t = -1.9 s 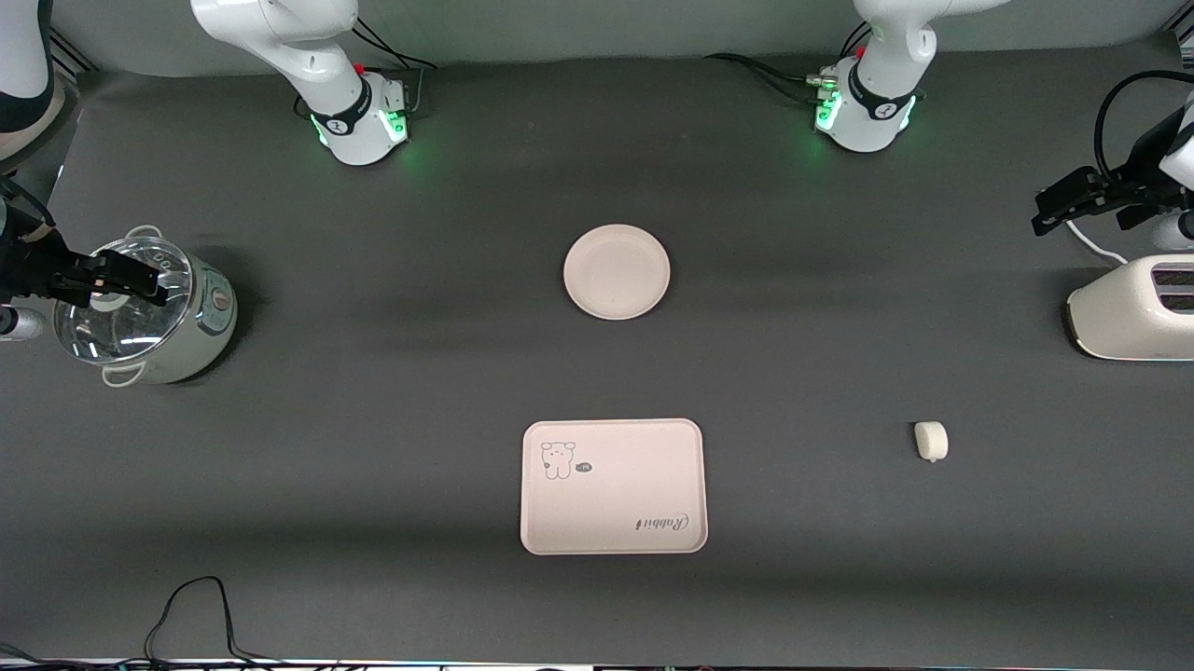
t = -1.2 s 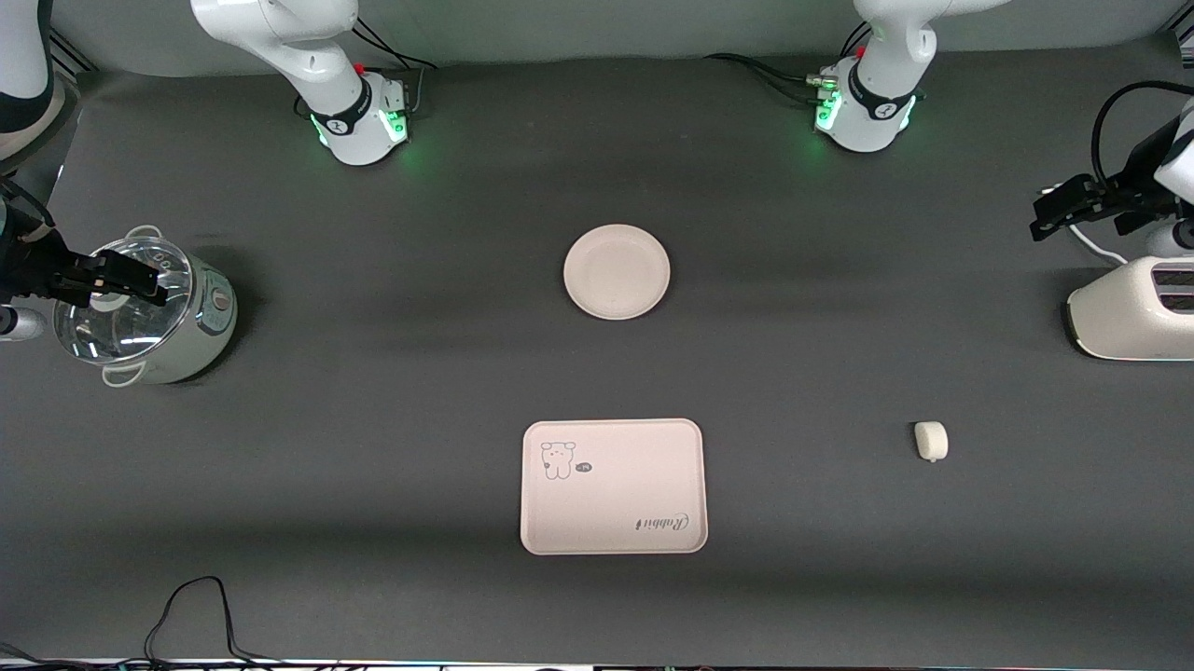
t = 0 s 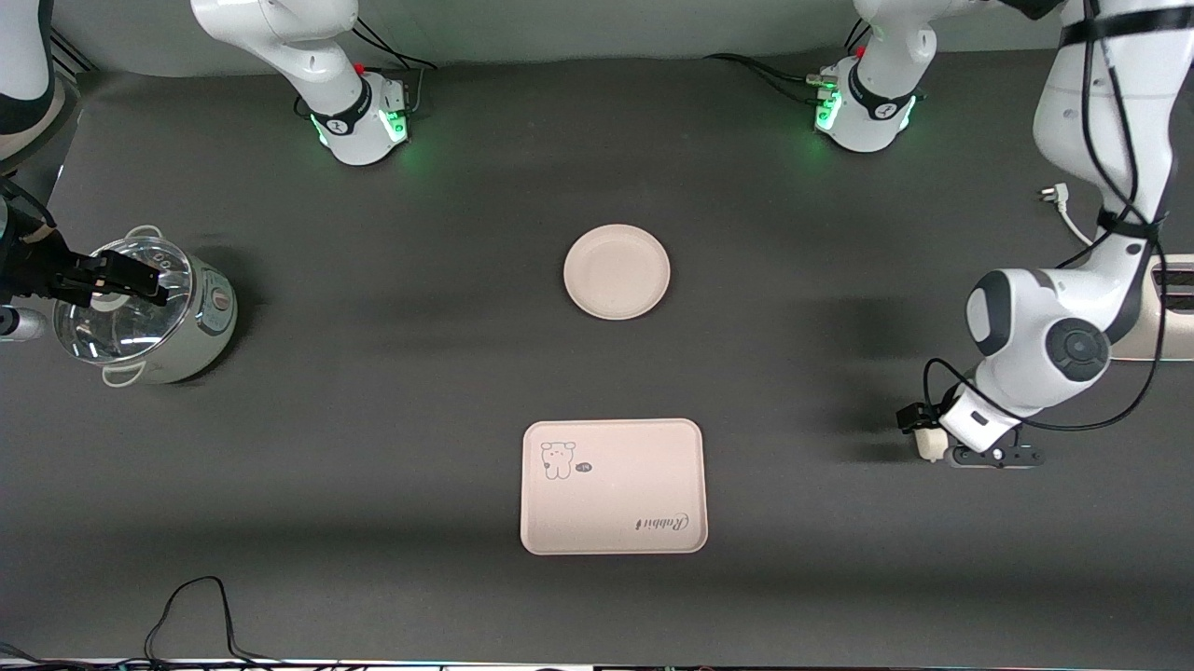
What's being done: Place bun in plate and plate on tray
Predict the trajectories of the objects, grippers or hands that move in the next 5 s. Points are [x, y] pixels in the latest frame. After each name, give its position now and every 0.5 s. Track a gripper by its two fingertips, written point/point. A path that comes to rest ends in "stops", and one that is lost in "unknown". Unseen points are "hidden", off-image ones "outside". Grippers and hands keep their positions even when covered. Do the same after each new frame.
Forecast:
small white bun: [931, 440] [931, 443] [932, 445] [948, 428] [892, 337] hidden hidden hidden hidden [591, 252] [591, 252]
robot's left gripper: [906, 430]/[959, 430] [907, 437]/[950, 439] [919, 441]/[937, 442] [935, 429]/[955, 429] [890, 319]/[915, 316] [717, 249]/[742, 245] [610, 255]/[631, 251] [601, 267]/[623, 264] [603, 278]/[627, 274] [641, 306]/[693, 293] [821, 348]/[883, 332]
robot's right gripper: [92, 300]/[162, 299] [92, 300]/[162, 299] [92, 300]/[162, 299] [91, 300]/[161, 299] [91, 300]/[161, 299] [91, 300]/[161, 299] [91, 300]/[161, 299] [91, 300]/[161, 299] [91, 300]/[161, 299] [92, 300]/[162, 299] [138, 298]/[209, 290]

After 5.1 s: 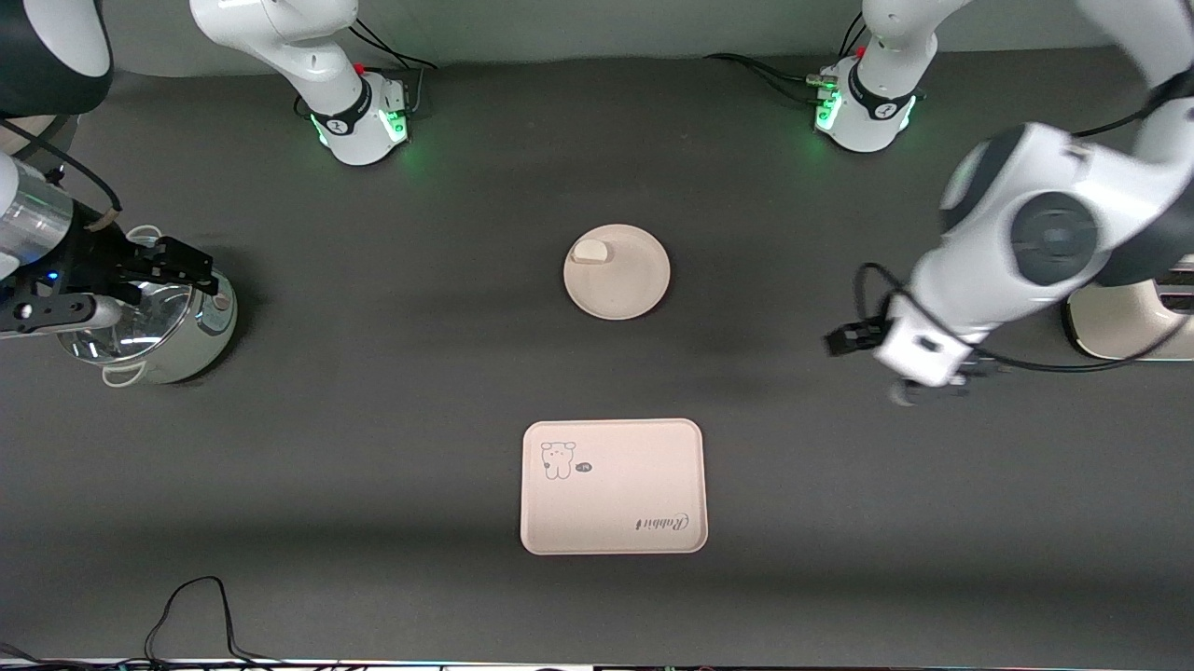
robot's left gripper: [842, 349]/[905, 333] [998, 330]/[1068, 313] [1059, 311]/[1134, 293] [1099, 307]/[1178, 290] [1100, 299]/[1181, 283] [1071, 286]/[1152, 272] [1059, 272]/[1139, 260] [1058, 276]/[1136, 264] [1053, 281]/[1132, 271] stops
robot's right gripper: [144, 297]/[214, 289] [240, 279]/[308, 272] [400, 225]/[468, 221] [504, 189]/[568, 180] [519, 228]/[576, 219] [532, 268]/[582, 261] [540, 301]/[587, 295] [537, 295]/[582, 289] [541, 289]/[584, 282] [553, 289]/[576, 286] [562, 288]/[570, 287]

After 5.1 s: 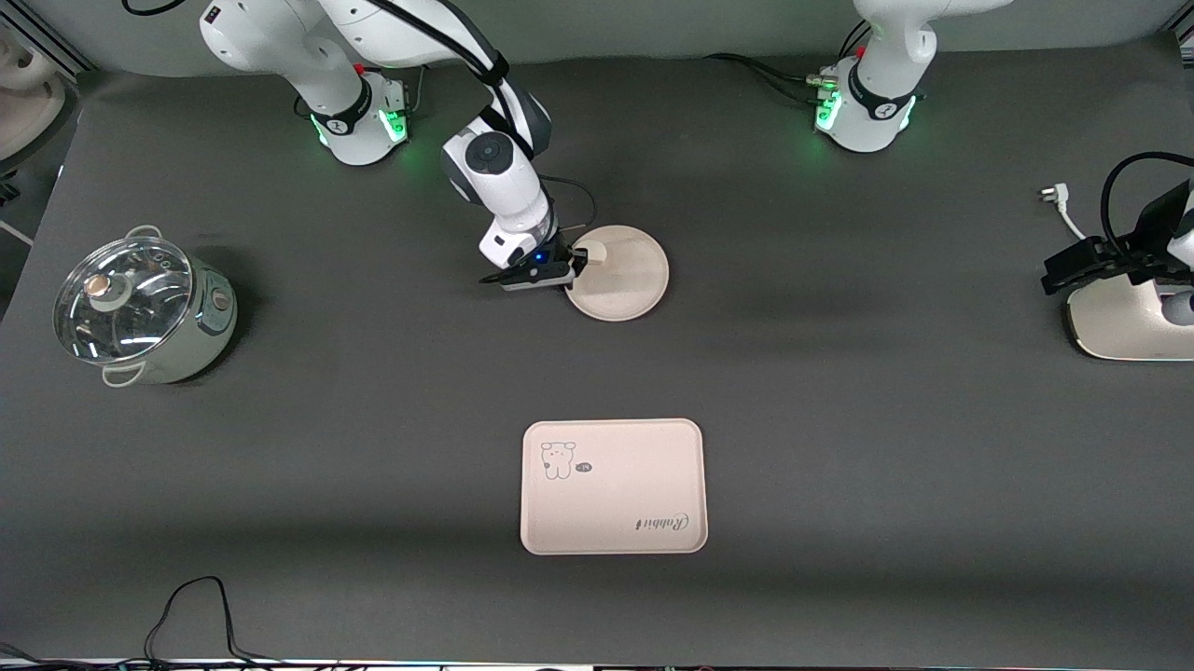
small white bun: [591, 252] [597, 255] [601, 248] [598, 243] [598, 318] [606, 414] [606, 450] [605, 459] stops
round beige plate: [618, 274] [620, 281] [621, 278] [622, 274] [622, 354] [628, 453] [625, 489] stops
robot's right gripper: [563, 287]/[569, 287] [567, 287]/[569, 287] [565, 279]/[567, 279] [564, 263]/[567, 262] [556, 355]/[558, 355] [567, 454]/[569, 454] [565, 481]/[567, 482] [564, 488]/[566, 488] [559, 488]/[574, 490] [542, 482]/[588, 490] [460, 410]/[518, 417]

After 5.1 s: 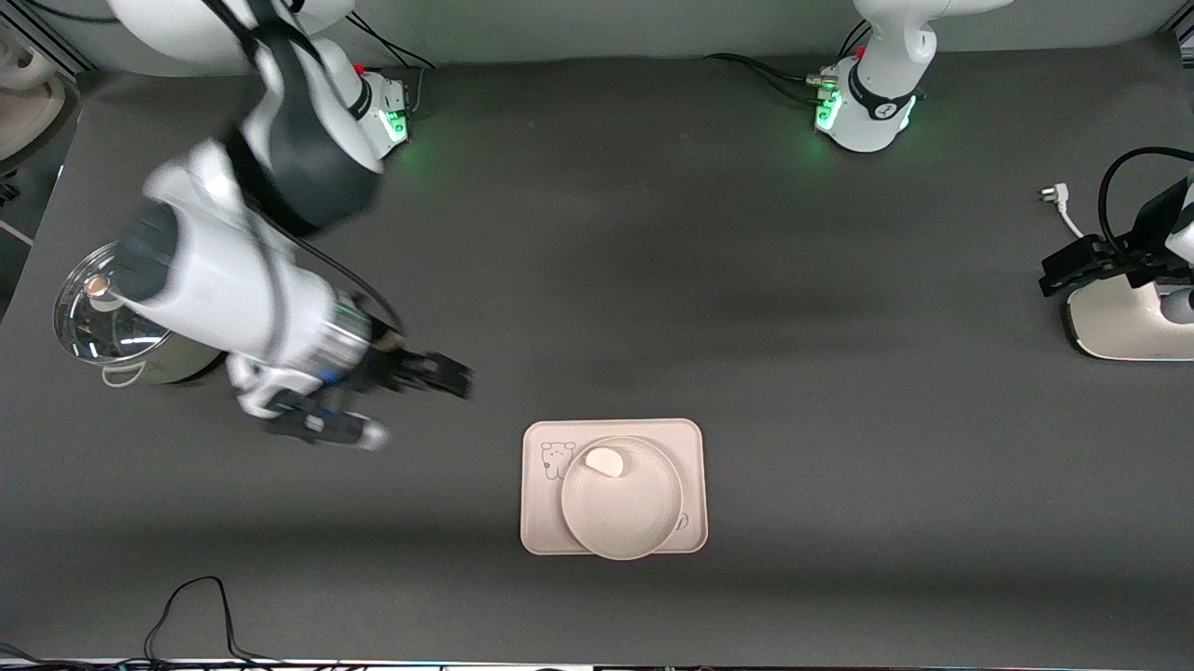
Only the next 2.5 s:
robot's right gripper: [405, 386]/[466, 392] [209, 297]/[278, 289] [111, 286]/[185, 282] [91, 287]/[164, 284] stops

